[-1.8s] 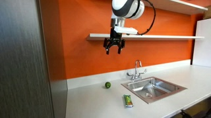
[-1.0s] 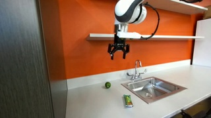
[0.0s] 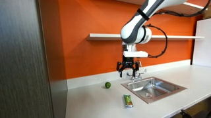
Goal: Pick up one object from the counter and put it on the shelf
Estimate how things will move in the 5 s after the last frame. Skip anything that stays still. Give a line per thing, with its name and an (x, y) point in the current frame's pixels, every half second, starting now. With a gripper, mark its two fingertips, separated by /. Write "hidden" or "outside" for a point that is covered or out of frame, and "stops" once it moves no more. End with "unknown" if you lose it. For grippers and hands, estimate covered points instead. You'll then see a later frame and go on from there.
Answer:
green snack bar: (128, 101) (128, 101) (128, 101) (128, 101) (128, 101) (128, 101) (128, 101) (128, 101) (128, 101) (127, 99) (126, 93)
gripper: (133, 76)/(122, 77) (133, 85)/(122, 86) (134, 93)/(122, 93) (134, 99)/(122, 99) (135, 101)/(123, 102) (135, 101)/(123, 101) (134, 101)/(122, 101) (134, 101)/(123, 101) (131, 102)/(125, 102) (130, 102)/(125, 102) (127, 96)/(122, 96)

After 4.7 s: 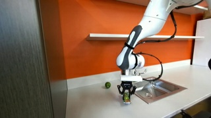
green snack bar: (127, 98) (125, 88) (124, 78) (125, 61) (127, 42) (126, 28) (121, 26) (115, 28) (114, 30) (113, 31) (113, 32)
gripper: (129, 100)/(124, 100) (126, 91)/(121, 91) (127, 79)/(121, 79) (127, 62)/(121, 63) (128, 42)/(123, 43) (128, 28)/(123, 29) (122, 26)/(117, 27) (116, 28)/(112, 29) (114, 30)/(110, 30) (114, 32)/(110, 32) (113, 32)/(110, 33)

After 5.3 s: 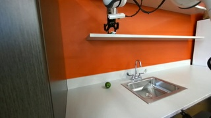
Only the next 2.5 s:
gripper: (115, 34)/(109, 35) (115, 33)/(107, 34) (115, 29)/(107, 30) (116, 24)/(107, 26) (120, 29)/(109, 30) (128, 47)/(117, 49)

